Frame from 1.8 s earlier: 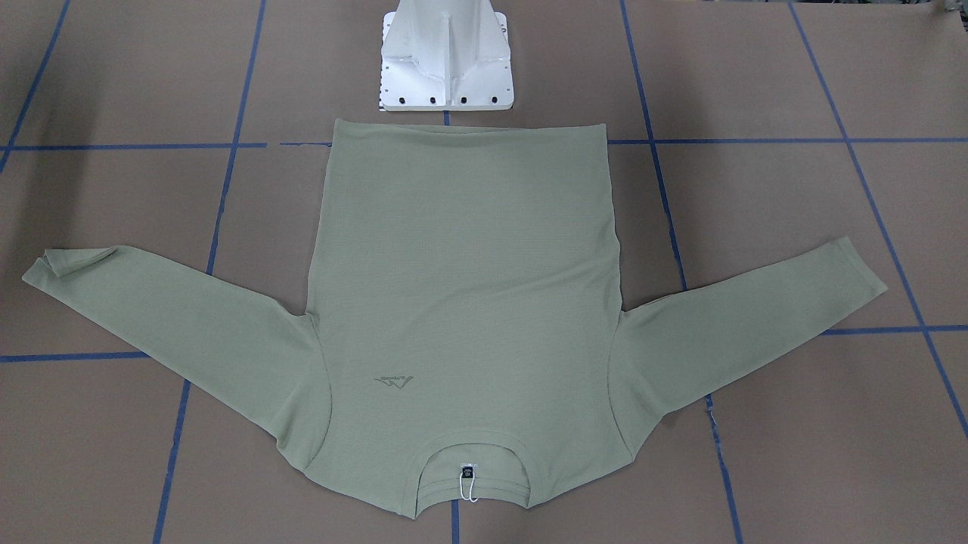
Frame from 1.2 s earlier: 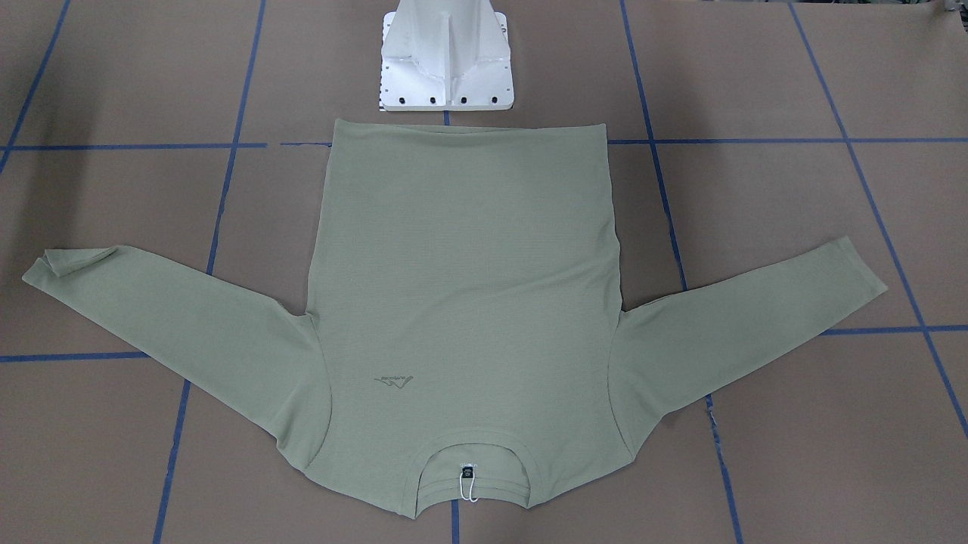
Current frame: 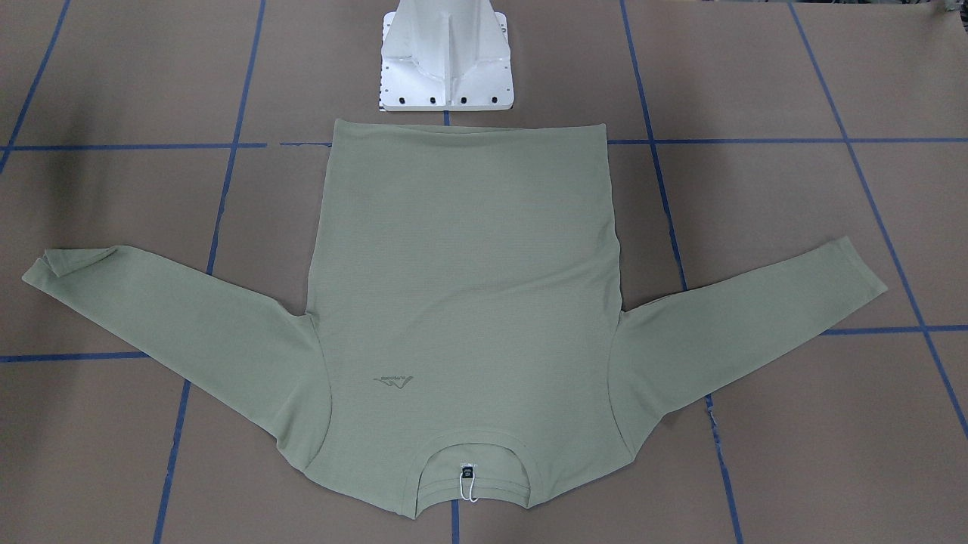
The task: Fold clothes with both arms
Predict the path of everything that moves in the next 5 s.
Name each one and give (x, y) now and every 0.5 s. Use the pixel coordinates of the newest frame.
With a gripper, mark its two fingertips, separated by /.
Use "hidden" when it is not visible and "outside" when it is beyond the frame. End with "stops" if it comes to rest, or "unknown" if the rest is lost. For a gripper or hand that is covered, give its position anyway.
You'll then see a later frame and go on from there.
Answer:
green long-sleeved shirt: (460, 320) (460, 320) (460, 320) (460, 320) (460, 320) (460, 320) (461, 320) (474, 321) (487, 322) (501, 320) (504, 319)
robot's right gripper: outside (30, 253)/outside (56, 263)/(21, 249) (69, 271)/(38, 258) (70, 274)/(46, 264) (60, 269)/(58, 268) (76, 257)/(74, 256) (130, 275)/(128, 275) (220, 300)/(217, 300) (373, 321)/(370, 321) (518, 322)/(515, 322)

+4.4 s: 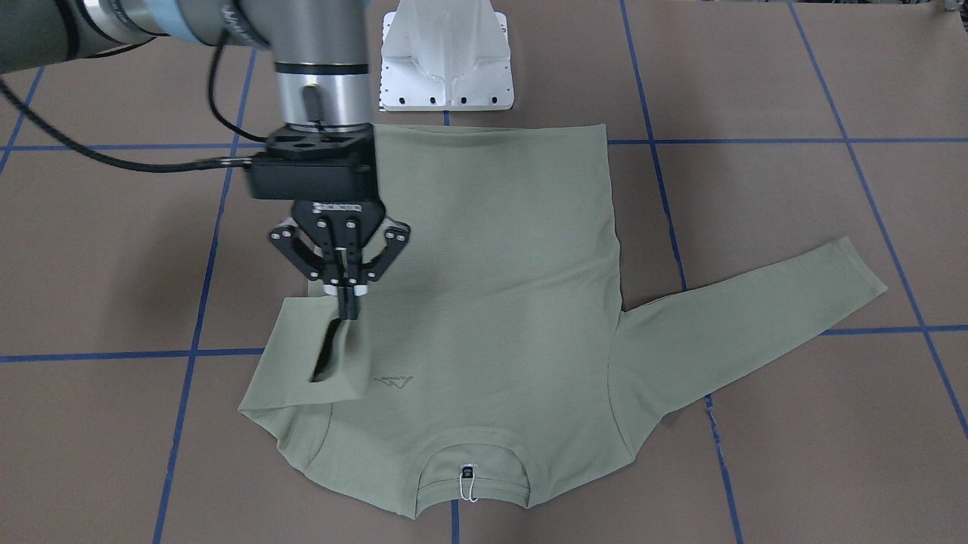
robot's left gripper: outside outside outside outside outside outside outside/(937, 183) (946, 229)/(882, 208) (915, 245)/(858, 224) (872, 247)/(822, 227) (866, 247)/(825, 230)
robot's right gripper: (350, 317)/(346, 317) (509, 325)/(506, 325) (559, 303)/(556, 302) (589, 290)/(584, 289) (640, 283)/(580, 272) (594, 322)/(521, 308) (390, 327)/(307, 326) (110, 280)/(18, 291) (55, 253)/outside stops

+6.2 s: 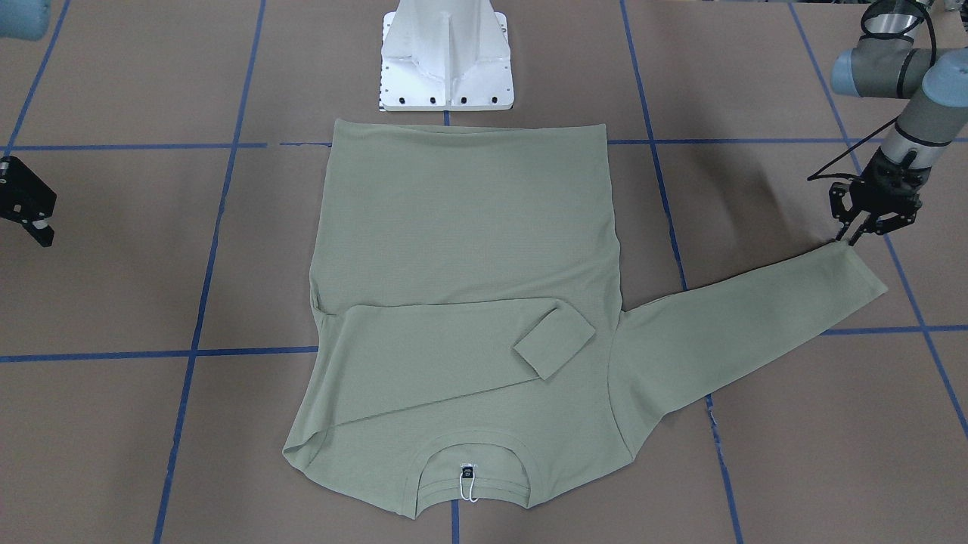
green long-sleeved shirt: (510, 317) (510, 317) (509, 318) (505, 319) (496, 319) (484, 318) (472, 318) stops
robot's left gripper: (852, 245)/(837, 239) (844, 242)/(843, 242) (837, 243)/(837, 243) (836, 257)/(836, 257) (767, 284)/(766, 284) (547, 295)/(546, 295) (395, 284)/(394, 284) (356, 272)/(355, 271) (367, 267)/(327, 249) (460, 286)/(402, 261) (609, 285)/(546, 256)
robot's right gripper: (48, 242)/outside (47, 241)/outside (41, 240)/outside outside outside outside outside outside outside outside (167, 281)/(88, 299)

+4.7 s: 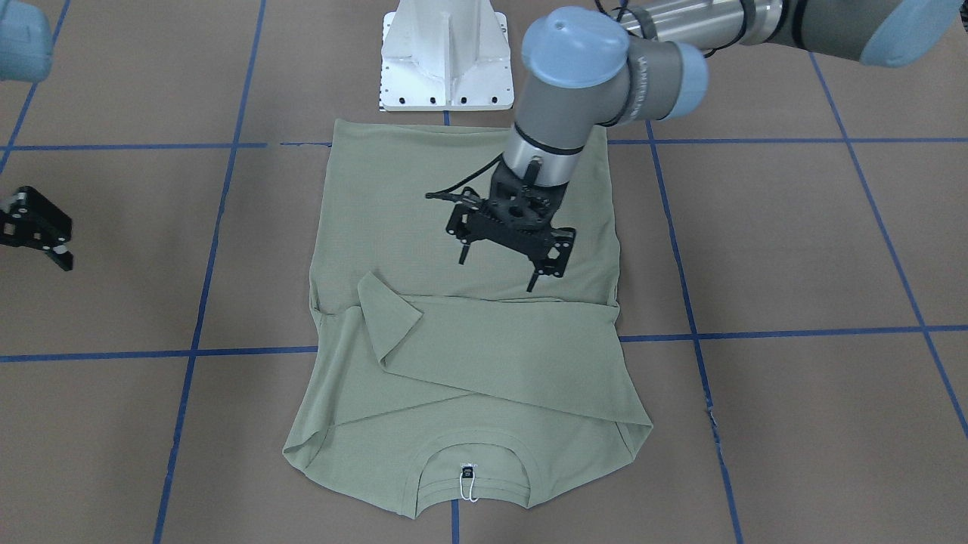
robot's left gripper: (523, 288)/(463, 262) (669, 281)/(605, 248) (725, 273)/(663, 239) (730, 272)/(668, 239) (730, 272)/(667, 239) (730, 271)/(667, 239) (729, 271)/(667, 239) (728, 271)/(665, 239) (726, 271)/(663, 238) (724, 270)/(662, 238) (711, 263)/(648, 237)
robot's right gripper: (65, 266)/outside (236, 294)/(160, 307) (360, 313)/(302, 314) (415, 315)/(378, 313) (429, 316)/(401, 314) (424, 319)/(401, 317) (413, 321)/(405, 320) (391, 328)/(390, 327) (334, 341)/(333, 341) (333, 351)/(317, 353) (365, 321)/(308, 329)

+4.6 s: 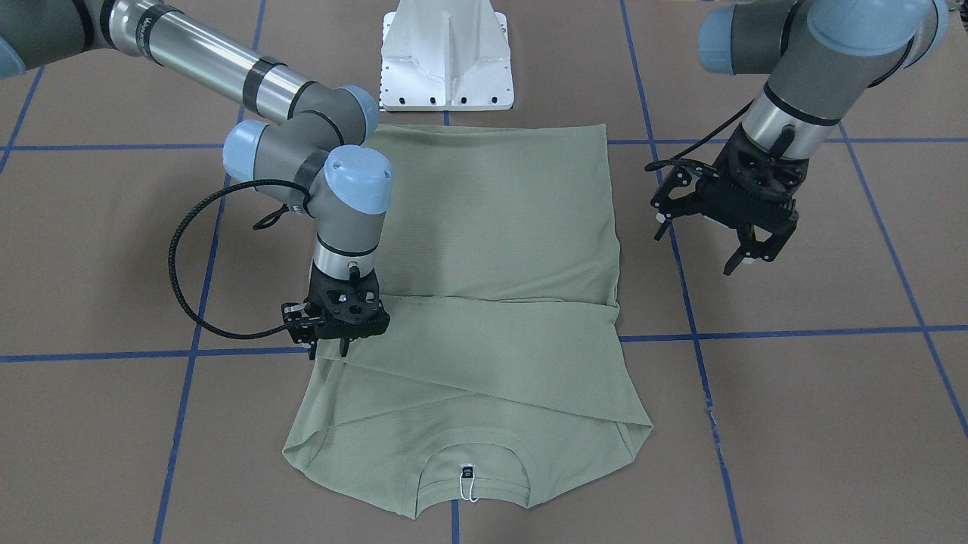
robot's left gripper: (723, 270)/(661, 238) (703, 259)/(641, 235) (650, 218)/(597, 203) (608, 157)/(566, 151) (615, 134)/(587, 131) (617, 138)/(592, 136) (606, 138)/(582, 136) (605, 136)/(581, 134) (598, 137)/(585, 136) (590, 136)/(589, 136) (584, 129)/(582, 129)
robot's right gripper: (340, 353)/(314, 355) (363, 309)/(303, 316) (347, 214)/(292, 215) (364, 127)/(321, 126) (378, 96)/(339, 99) (374, 96)/(336, 99) (374, 96)/(336, 100) (373, 98)/(335, 101) (373, 98)/(335, 102) (369, 102)/(331, 105) (349, 107)/(313, 109)

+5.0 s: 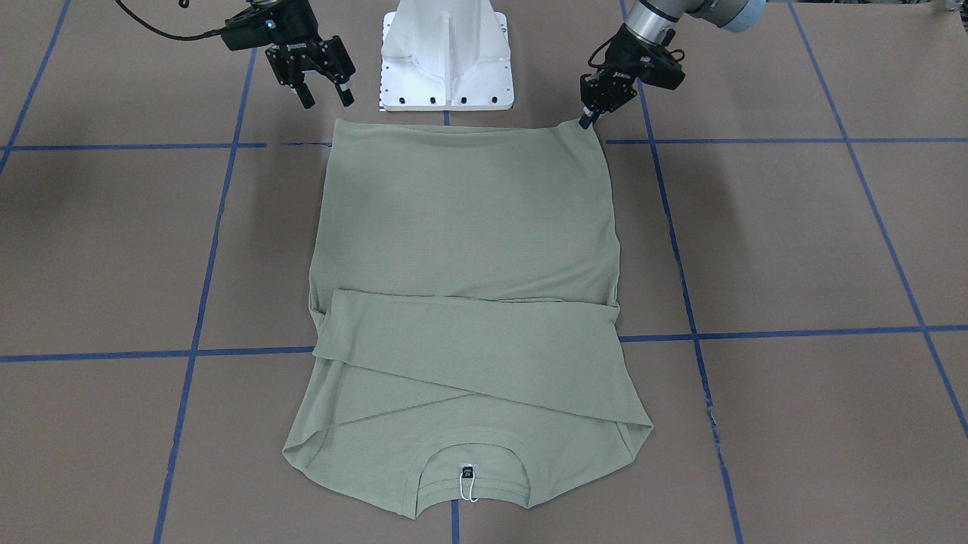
green long-sleeved shirt: (467, 317) (467, 317) (467, 316) (467, 316) (467, 316) (467, 316) (466, 301) (464, 287) (463, 273) (466, 286) (469, 296)
robot's left gripper: (584, 129)/(583, 129) (575, 118)/(574, 118) (571, 112)/(570, 112) (571, 112)/(570, 112) (571, 112)/(570, 112) (571, 112)/(570, 112) (571, 112)/(570, 112) (568, 98)/(567, 98) (569, 32)/(568, 32) (585, 21)/(583, 20) (613, 100)/(611, 100)
robot's right gripper: (350, 107)/(313, 109) (338, 116)/(309, 114) (361, 126)/(333, 120) (359, 132)/(330, 125) (359, 131)/(333, 125) (357, 131)/(331, 126) (353, 133)/(338, 129) (339, 117)/(338, 117) (306, 72)/(305, 72) (298, 85)/(297, 85) (299, 174)/(297, 173)

